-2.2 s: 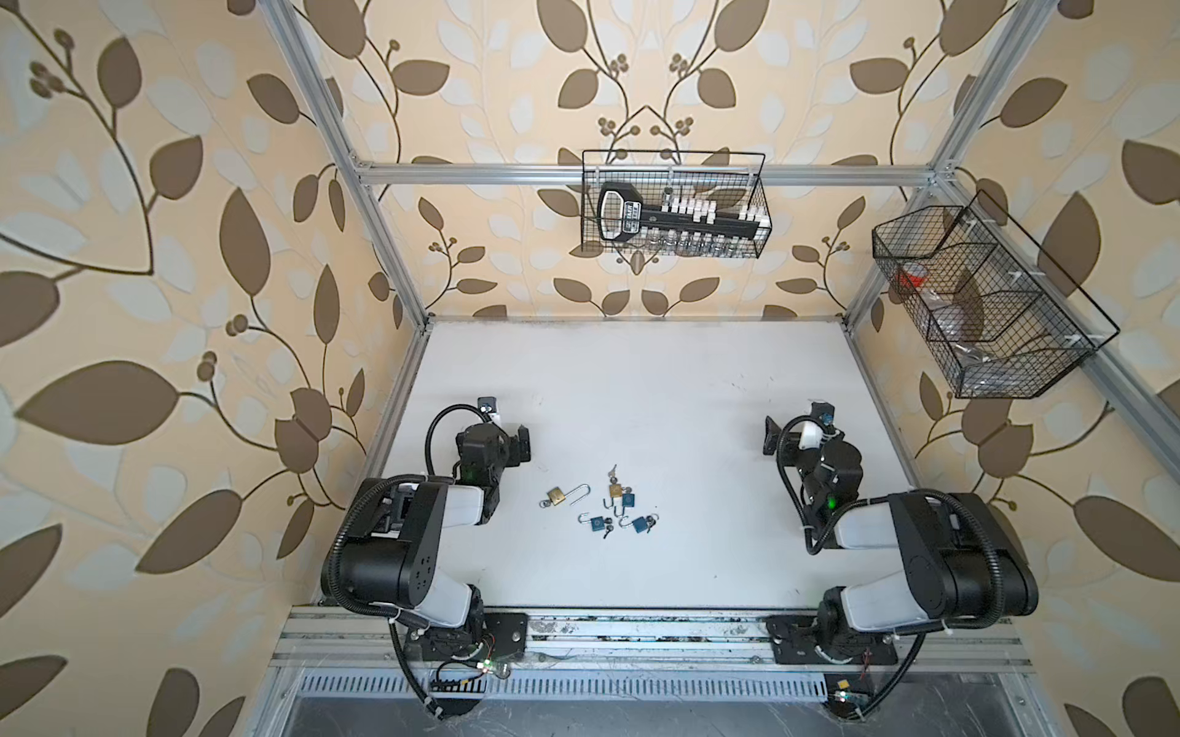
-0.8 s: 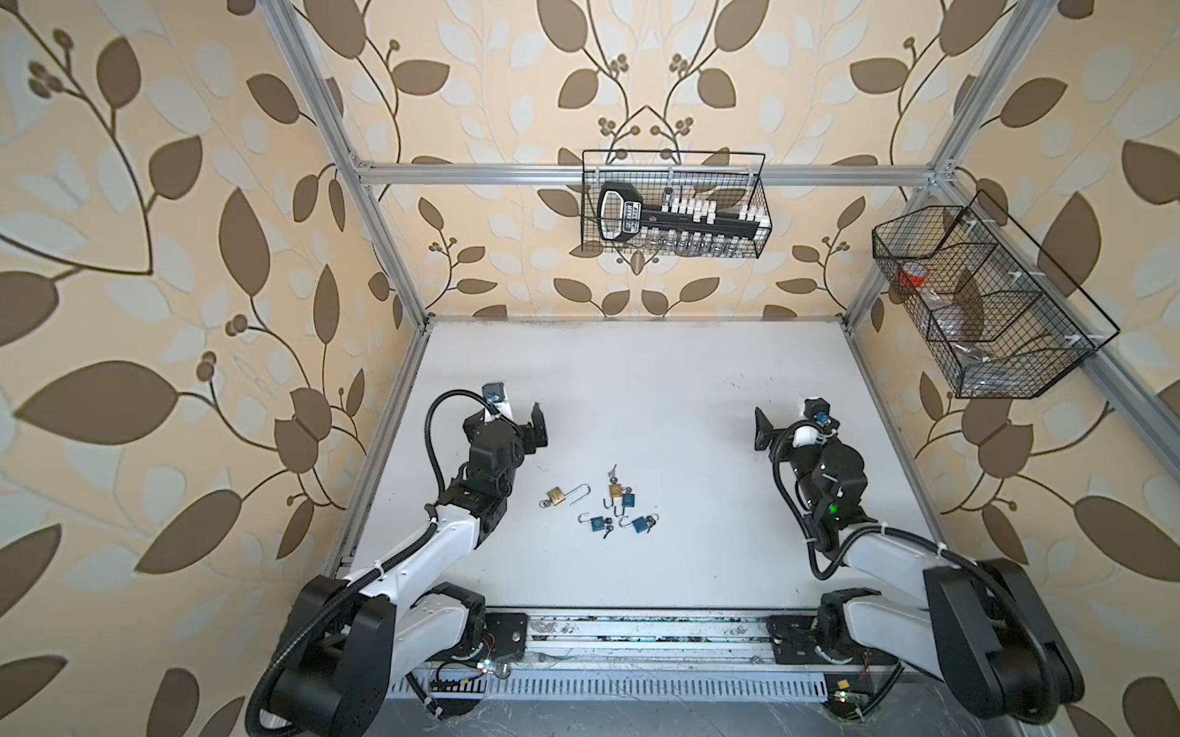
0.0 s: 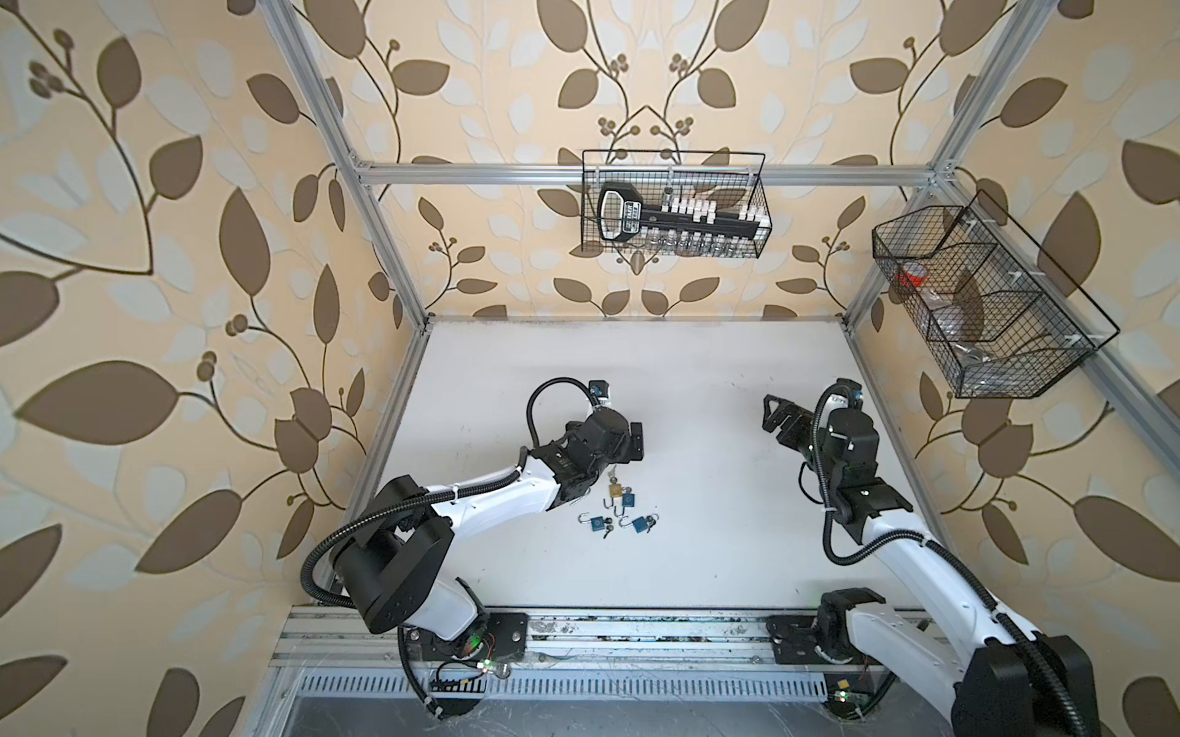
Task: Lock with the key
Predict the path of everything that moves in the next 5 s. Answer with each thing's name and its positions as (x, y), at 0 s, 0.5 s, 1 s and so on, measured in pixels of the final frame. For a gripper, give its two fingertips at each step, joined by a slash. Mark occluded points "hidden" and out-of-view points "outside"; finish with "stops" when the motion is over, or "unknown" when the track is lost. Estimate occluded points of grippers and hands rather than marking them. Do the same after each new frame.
blue padlock: (638, 523) (638, 523) (638, 523) (638, 523) (638, 523) (638, 523) (638, 523) (638, 523) (651, 484) (665, 444) (687, 416)
robot's left gripper: (592, 426)/(637, 426) (583, 429)/(627, 427) (565, 450)/(601, 433) (565, 437)/(599, 420) (562, 441)/(592, 423) (572, 435)/(597, 418) (574, 438)/(598, 422) (574, 441)/(598, 425) (561, 426)/(595, 412) (533, 378)/(576, 372) (600, 313)/(637, 330)
robot's right gripper: (770, 397)/(808, 415) (709, 450)/(742, 454) (652, 494)/(672, 486) (630, 510)/(646, 501) (629, 529)/(639, 508) (631, 537)/(639, 514) (639, 542)/(646, 522) (640, 533)/(644, 524) (636, 497)/(640, 489) (653, 445)/(659, 439) (693, 418)/(697, 413)

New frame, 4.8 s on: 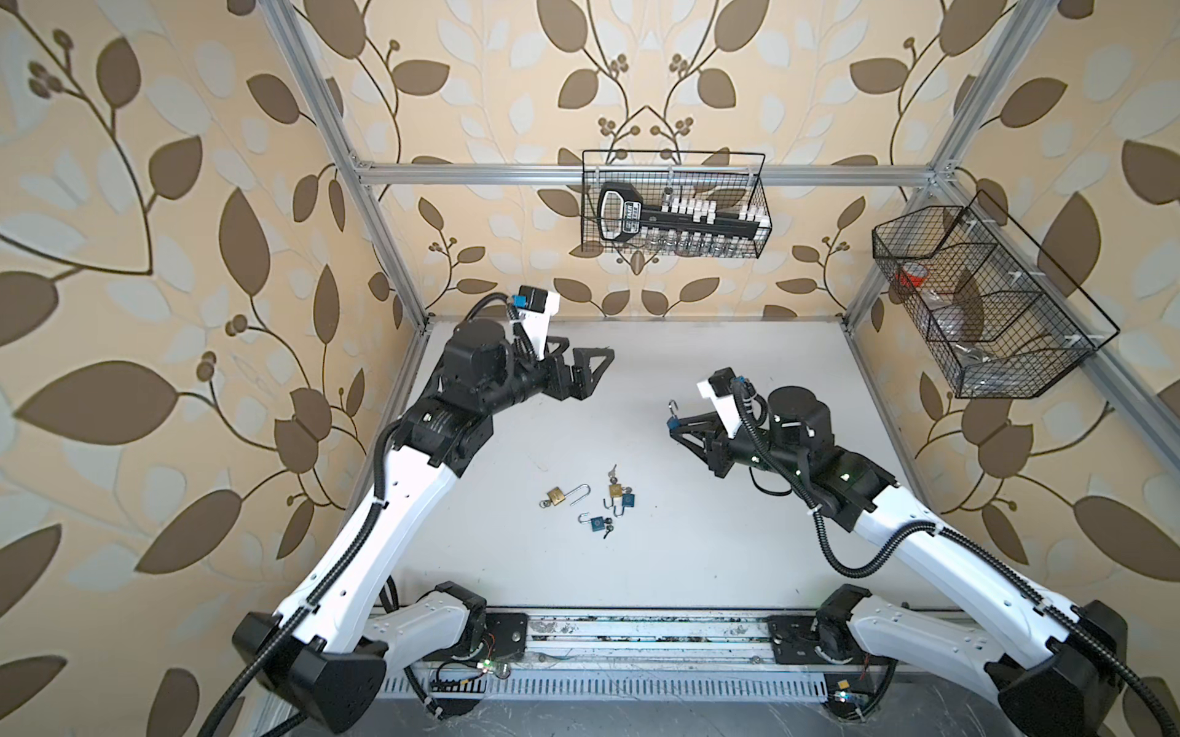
blue padlock: (673, 420) (708, 409) (693, 427) (685, 446) (682, 452) (685, 450) (688, 448) (688, 451) (690, 453) (690, 453) (693, 431)
small keys on ring: hidden (714, 440) (701, 446) (694, 464) (689, 472) (693, 469) (699, 466) (695, 472) (697, 472) (701, 472) (704, 450)
robot's left gripper: (568, 345)/(610, 356) (621, 328)/(649, 350) (654, 380)/(671, 424) (665, 399)/(672, 442) (678, 421)/(681, 459) (679, 435)/(681, 457) (678, 434)/(680, 453) (677, 434)/(679, 450) (678, 439)/(678, 448) (680, 443)/(680, 445) (684, 422)/(685, 423)
robot's right gripper: (673, 431)/(678, 425) (706, 419)/(710, 414) (696, 435)/(698, 430) (688, 462)/(687, 455) (687, 465)/(685, 458) (689, 456)/(689, 448) (692, 457)/(692, 449) (693, 462)/(693, 455) (693, 462)/(692, 455) (694, 463)/(693, 456) (704, 430)/(711, 408)

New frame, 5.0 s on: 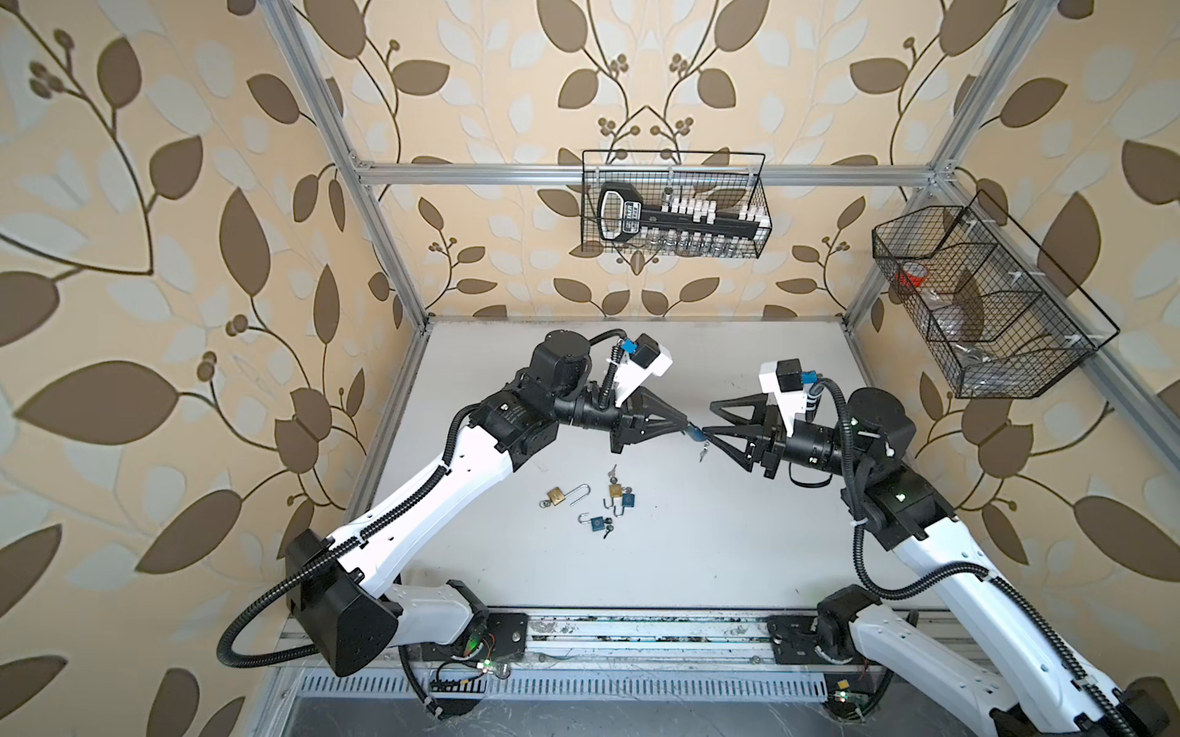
blue padlock: (693, 431) (686, 399) (679, 367) (674, 356) (670, 361) (666, 365) (675, 388) (682, 403) (683, 409) stops
small keys on ring: (704, 450) (701, 416) (698, 382) hidden hidden hidden hidden hidden hidden hidden hidden
robot's left gripper: (684, 421)/(685, 423) (677, 350)/(678, 351) (667, 353)/(667, 354) (657, 345)/(657, 346) (655, 346)/(655, 347) (654, 350)/(654, 355) (652, 369)/(654, 381) (661, 387)/(662, 403) (664, 393)/(663, 409) (669, 399)/(668, 416) (670, 398)/(668, 417)
robot's right gripper: (704, 430)/(711, 408) (717, 392)/(724, 365) (707, 392)/(712, 358) (681, 375)/(685, 352) (675, 367)/(676, 357) (672, 367)/(673, 363) (681, 394)/(681, 390) (689, 410)/(690, 407) stops

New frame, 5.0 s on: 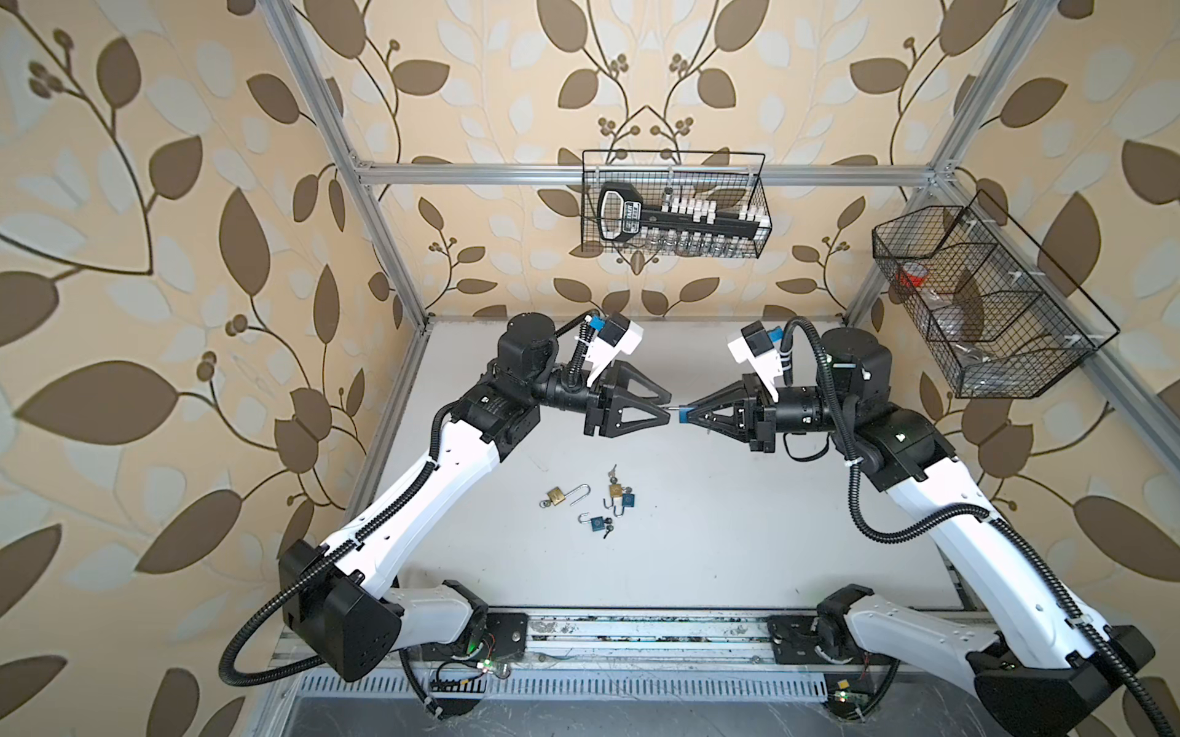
blue padlock: (680, 413) (682, 411) (682, 409) (682, 409) (676, 408) (680, 406) (690, 421) (693, 427) (692, 429) stops
small keys on ring: hidden hidden hidden hidden (697, 418) (700, 412) (708, 427) (712, 434) (715, 436) (722, 439) (728, 441)
robot's left gripper: (670, 398)/(668, 417) (670, 403)/(669, 413) (670, 408)/(669, 411) (670, 408)/(669, 410) (668, 412)/(668, 413) (663, 402)/(663, 403) (678, 421)/(678, 423) (680, 424)/(680, 425) (680, 423)/(680, 424) (677, 423)/(677, 425) (670, 416)/(670, 417)
robot's right gripper: (689, 414)/(689, 411) (691, 412)/(691, 409) (691, 410)/(691, 407) (690, 409)/(690, 406) (679, 412)/(679, 409) (717, 406)/(723, 386) (712, 421)/(713, 407) (712, 426)/(712, 417) (712, 424)/(712, 423) (721, 429)/(721, 428) (727, 437)/(727, 436)

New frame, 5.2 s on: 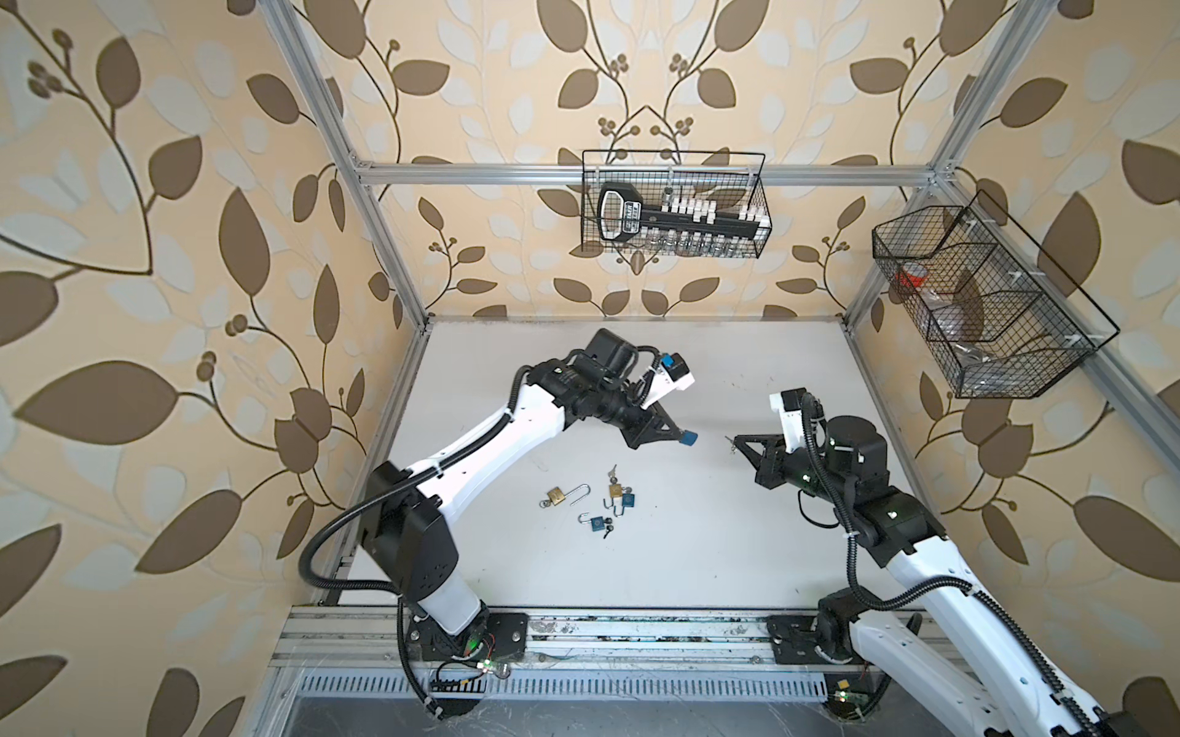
blue padlock: (686, 437) (688, 449) (690, 462) stops
small keys on ring: (730, 442) (741, 447) (751, 452) (757, 457) (755, 462) (753, 468) (735, 476) (721, 482) (716, 473) (709, 466) hidden
robot's left gripper: (678, 434)/(679, 435) (694, 458)/(695, 459) (693, 463)/(694, 464) (690, 464)/(691, 465) (690, 455)/(693, 458) (691, 447)/(701, 456) (679, 392)/(702, 408) (613, 391)/(653, 409) (617, 386)/(658, 399) (617, 389)/(658, 401) (598, 380)/(638, 382)
robot's right gripper: (736, 440)/(737, 440) (774, 444)/(774, 445) (766, 452)/(767, 453) (764, 453)/(764, 454) (763, 457)/(763, 457) (762, 461)/(763, 461) (732, 476)/(733, 476) (724, 474)/(725, 474) (720, 467)/(720, 468) (716, 458)/(717, 459) (708, 438)/(722, 441)

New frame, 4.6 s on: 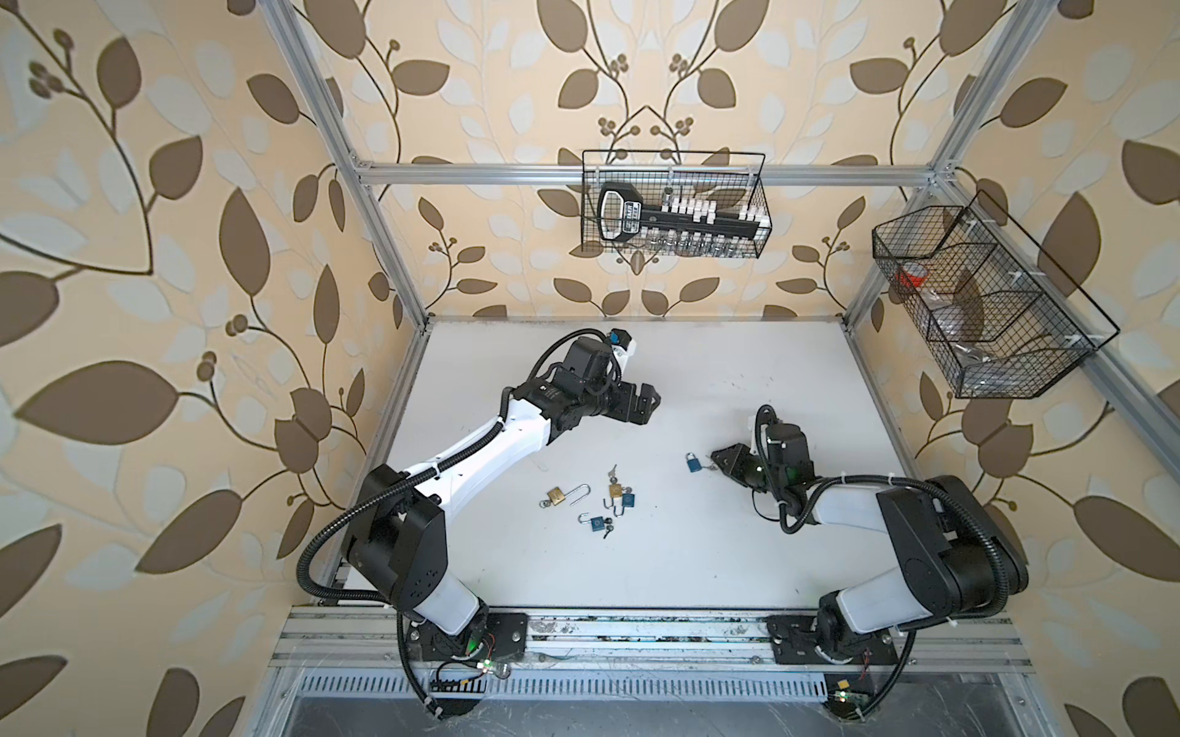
blue padlock: (596, 523) (596, 523) (596, 523) (596, 523) (596, 523) (597, 519) (607, 495) (616, 472) (684, 436) stops
small keys on ring: (608, 529) (608, 529) (608, 529) (608, 529) (608, 529) (610, 525) (617, 507) (625, 488) (691, 454) stops
robot's left gripper: (616, 389)/(657, 400) (588, 375)/(628, 371) (534, 359)/(567, 341) (512, 356)/(544, 335) (510, 355)/(540, 333) (508, 352)/(535, 328) (506, 351)/(533, 327) (517, 350)/(545, 329) (632, 369)/(655, 377) (673, 402)/(681, 418) (684, 420)/(688, 433)
robot's right gripper: (714, 455)/(719, 459) (690, 441)/(704, 441) (618, 509)/(626, 495) (602, 529)/(603, 506) (599, 530)/(599, 511) (599, 530)/(599, 515) (599, 527)/(599, 517) (619, 481)/(622, 471) (700, 434)/(704, 429) (691, 447)/(691, 442) (690, 445)/(689, 440)

